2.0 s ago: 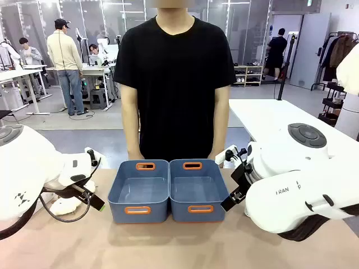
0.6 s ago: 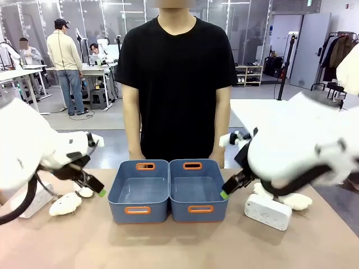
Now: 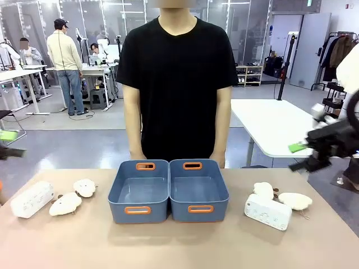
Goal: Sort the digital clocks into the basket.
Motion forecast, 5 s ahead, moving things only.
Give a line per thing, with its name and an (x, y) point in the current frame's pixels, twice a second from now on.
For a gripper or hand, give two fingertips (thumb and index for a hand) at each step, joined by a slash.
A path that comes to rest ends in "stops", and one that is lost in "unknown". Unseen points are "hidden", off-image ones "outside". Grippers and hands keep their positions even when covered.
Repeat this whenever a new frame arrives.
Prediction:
white cloud plush toy: (264, 191) (264, 191) (264, 191) (260, 190) (256, 189) (245, 184) (193, 184) (141, 184) stops
hand on the left: (144, 168)/(140, 175) (144, 168)/(140, 175) (144, 168)/(139, 175) (144, 166)/(140, 173) (145, 165)/(141, 172) (147, 163)/(143, 170) (142, 160)/(139, 166) (138, 158)/(134, 163) (134, 160)/(130, 166) (127, 170)/(122, 177) (123, 171)/(118, 177)
hand on the right: (211, 163)/(215, 170) (211, 163)/(215, 170) (209, 163)/(214, 170) (222, 172)/(231, 177) (235, 181)/(249, 184) (238, 180)/(250, 183) (187, 180)/(192, 188) (136, 180)/(135, 193) (140, 171)/(136, 179) (195, 153)/(199, 157) (211, 150)/(213, 154)
robot's left gripper: (13, 140)/(23, 153) outside outside outside outside outside outside outside outside (10, 203)/outside (12, 202)/outside
robot's right gripper: (291, 170)/(291, 151) outside outside outside stops

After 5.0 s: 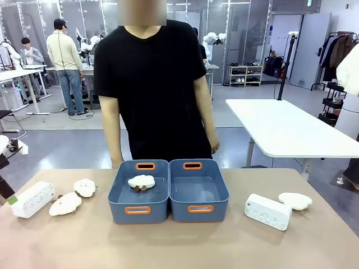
white digital clock: (33, 200) (33, 200) (30, 197) (20, 187) (9, 177) (1, 169) hidden hidden hidden (0, 147) (59, 147)
white cloud plush toy: (85, 188) (85, 188) (85, 188) (86, 187) (88, 186) (90, 178) (92, 142) (136, 181) (148, 193) stops
hand on the left: (123, 171)/(118, 177) (144, 166)/(140, 173) (157, 164)/(153, 171) (136, 169)/(127, 177) (115, 175)/(102, 183) (99, 172)/(82, 181) (103, 137)/(84, 150) (143, 173)/(137, 187) (155, 177)/(148, 188) (171, 158)/(166, 163) (147, 161)/(142, 167)
hand on the right: (211, 150)/(213, 154) (219, 158)/(223, 162) (223, 165)/(228, 168) (213, 164)/(218, 168) (203, 163)/(208, 169) (196, 163)/(200, 169) (200, 163)/(205, 169) (210, 161)/(214, 168) (222, 165)/(227, 168) (229, 167)/(234, 169) (216, 163)/(221, 167)
robot's left gripper: (12, 202)/outside (35, 196)/(20, 188) (39, 201)/(23, 194) (36, 208)/(30, 205) (35, 203)/(26, 200) outside outside outside outside outside (75, 157)/(70, 154)

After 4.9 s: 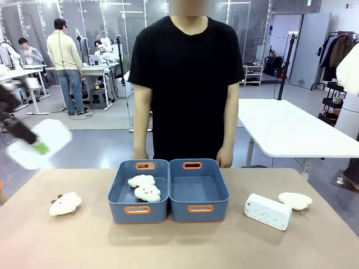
white digital clock: (39, 144) (139, 161) (190, 157) (193, 169) (193, 179) (191, 186) stops
white cloud plush toy: (295, 201) (295, 201) (295, 201) (295, 201) (295, 201) (295, 201) (295, 201) (295, 201) (294, 201) (291, 199) (289, 198)
hand on the left: (148, 163)/(143, 169) (144, 153)/(140, 160) (136, 164)/(131, 169) (144, 164)/(139, 170) (155, 163)/(151, 169) (166, 161)/(163, 169) (170, 161)/(166, 168) (165, 161)/(161, 168) (158, 161)/(154, 168) (154, 160)/(150, 167) (151, 158)/(147, 165)
hand on the right: (218, 164)/(223, 168) (209, 159)/(213, 165) (210, 160)/(215, 166) (213, 162)/(218, 168) (220, 165)/(225, 169) (228, 166)/(233, 169) (229, 166)/(234, 170) (225, 166)/(230, 170) (228, 171)/(235, 174) (248, 182)/(260, 186) (268, 194)/(285, 197)
robot's left gripper: (55, 153)/(51, 151) (139, 171)/(134, 164) (196, 166)/(189, 157) (200, 179)/(193, 171) (200, 180)/(190, 168) (191, 180)/(179, 169) (122, 143)/(118, 146) outside outside stops

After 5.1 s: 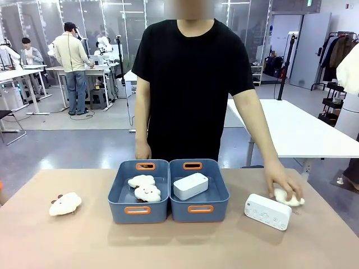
white digital clock: (268, 212) (268, 212) (268, 212) (268, 212) (268, 212) (268, 212) (268, 212) (268, 212) (269, 211) (270, 187) (245, 173)
white cloud plush toy: (288, 197) (246, 164) (158, 154) (142, 180) stops
hand on the left: (150, 157)/(146, 164) (150, 158)/(146, 165) (144, 157)/(140, 164) (141, 156)/(137, 162) (156, 160)/(152, 167) (162, 163)/(158, 170) (155, 165)/(151, 172) (148, 167)/(144, 174) (151, 166)/(148, 173) (163, 163)/(159, 170) (132, 166)/(126, 170)
hand on the right: (271, 196)/(289, 200) (240, 157)/(252, 170) (156, 142)/(150, 154) (139, 169)/(131, 183) (185, 163)/(184, 173) (213, 161)/(218, 167) (216, 163)/(221, 167) (219, 165)/(224, 168) (214, 163)/(218, 169) (228, 168)/(233, 171) (213, 164)/(218, 169)
robot's right gripper: outside outside outside (328, 171)/(321, 175) (294, 185)/(283, 197) (278, 201)/(266, 214) (275, 203)/(264, 217) (269, 210)/(264, 217) (271, 217)/(270, 218) (273, 190)/(267, 193) (262, 143)/(258, 137)

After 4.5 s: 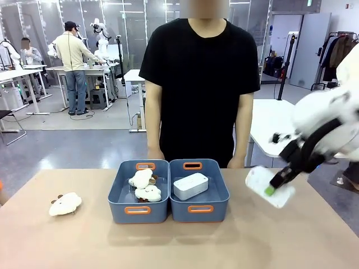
white digital clock: (270, 187) (245, 173) (220, 159) (207, 174) (201, 195) (200, 199) stops
white cloud plush toy: (65, 204) (65, 204) (65, 204) (69, 202) (86, 195) (107, 191) (129, 187) (151, 184) stops
hand on the left: (163, 163)/(159, 170) (132, 166)/(126, 170) (100, 169)/(93, 170) (85, 191)/(59, 201) (98, 188)/(86, 201) (119, 183)/(111, 197) (142, 178)/(135, 192) (165, 173)/(159, 187) (170, 144)/(171, 148) (125, 165)/(119, 172) (139, 164)/(134, 171)
hand on the right: (228, 168)/(233, 171) (213, 164)/(218, 169) (199, 161)/(203, 167) (196, 160)/(200, 167) (197, 162)/(201, 168) (207, 163)/(211, 169) (218, 164)/(223, 169) (229, 166)/(234, 169) (218, 165)/(223, 168) (206, 159)/(211, 165) (211, 161)/(216, 167)
robot's right gripper: (273, 190)/(267, 193) (262, 143)/(258, 137) (217, 159)/(209, 155) (214, 179)/(197, 175) (222, 176)/(204, 171) (261, 160)/(247, 149) (343, 166)/(348, 141) outside outside outside outside

